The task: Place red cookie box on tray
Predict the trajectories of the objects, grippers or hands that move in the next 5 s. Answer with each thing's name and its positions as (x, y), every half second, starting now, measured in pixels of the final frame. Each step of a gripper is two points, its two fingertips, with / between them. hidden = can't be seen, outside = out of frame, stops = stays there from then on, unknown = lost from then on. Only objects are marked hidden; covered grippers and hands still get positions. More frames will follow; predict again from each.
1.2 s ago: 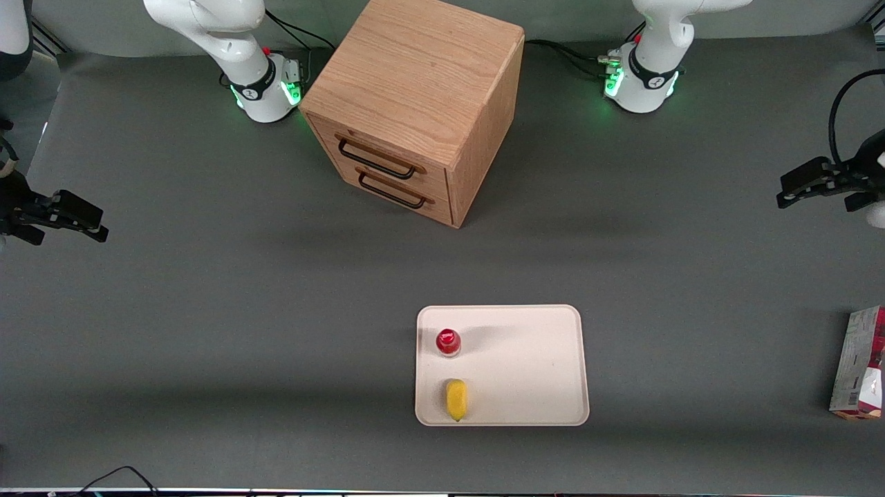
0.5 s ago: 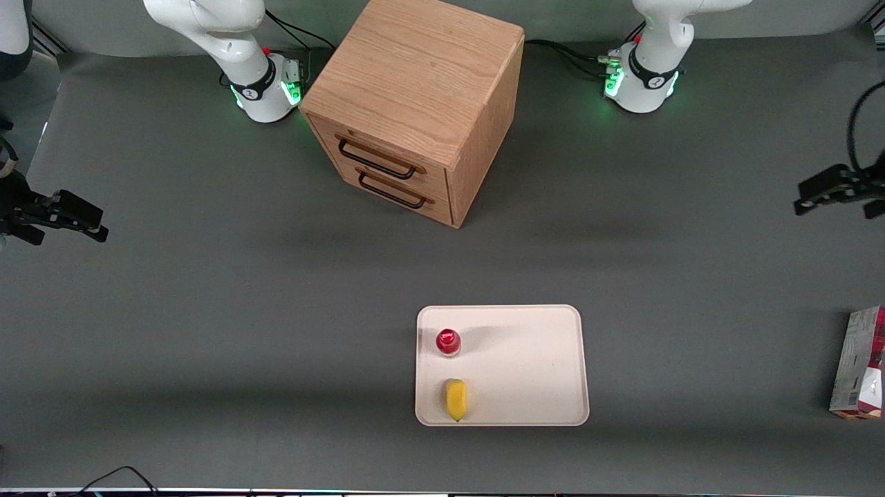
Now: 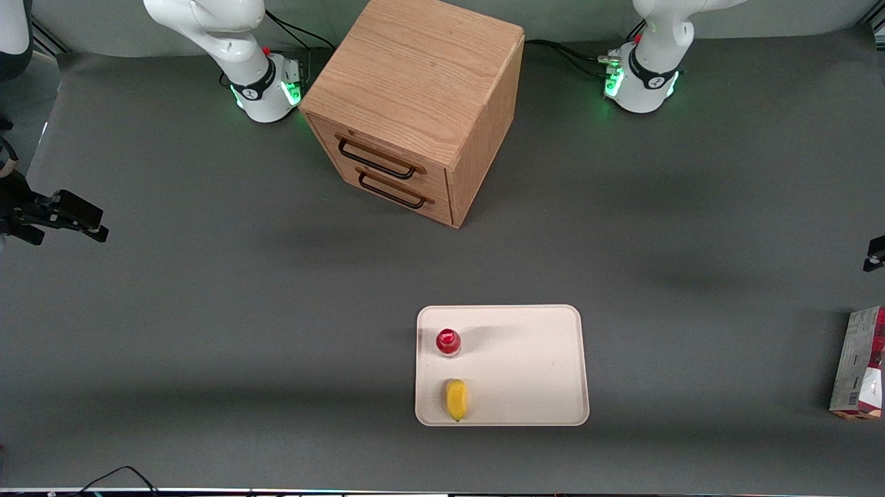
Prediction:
red cookie box: (860, 363) (860, 363) (860, 363) (859, 363) (857, 365) (862, 367) (821, 357) (717, 336) (624, 320) (586, 337) (572, 351)
gripper: (866, 269)/outside (858, 318)/outside (846, 320)/outside (833, 333)/(880, 353) (850, 352)/(865, 358) (865, 362)/(867, 363) (862, 345)/(865, 345) (740, 319)/(742, 319) (615, 314)/(617, 314) (573, 337)/(575, 336) (565, 348)/(567, 348)

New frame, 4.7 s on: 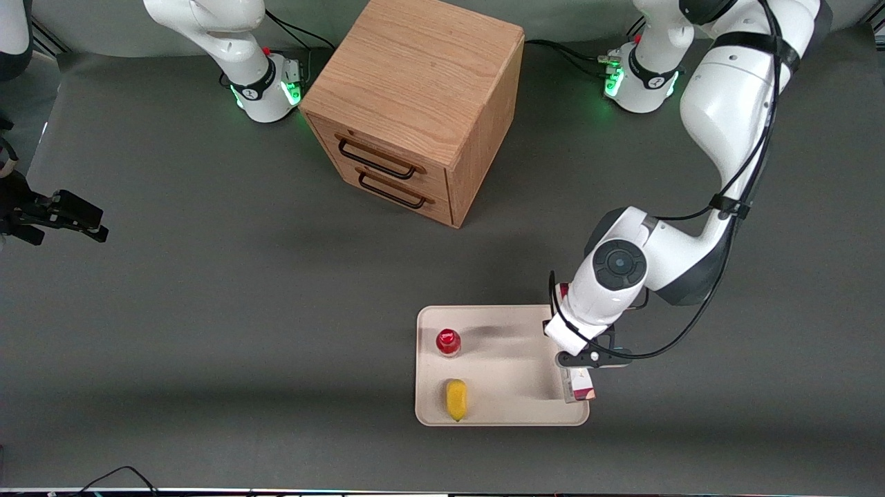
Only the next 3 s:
gripper: (567, 339)/(569, 339) (564, 351)/(565, 351) (565, 357)/(570, 357) (578, 360)/(615, 356) (661, 317)/(715, 314) (742, 257)/(803, 253) (789, 217)/(852, 212)

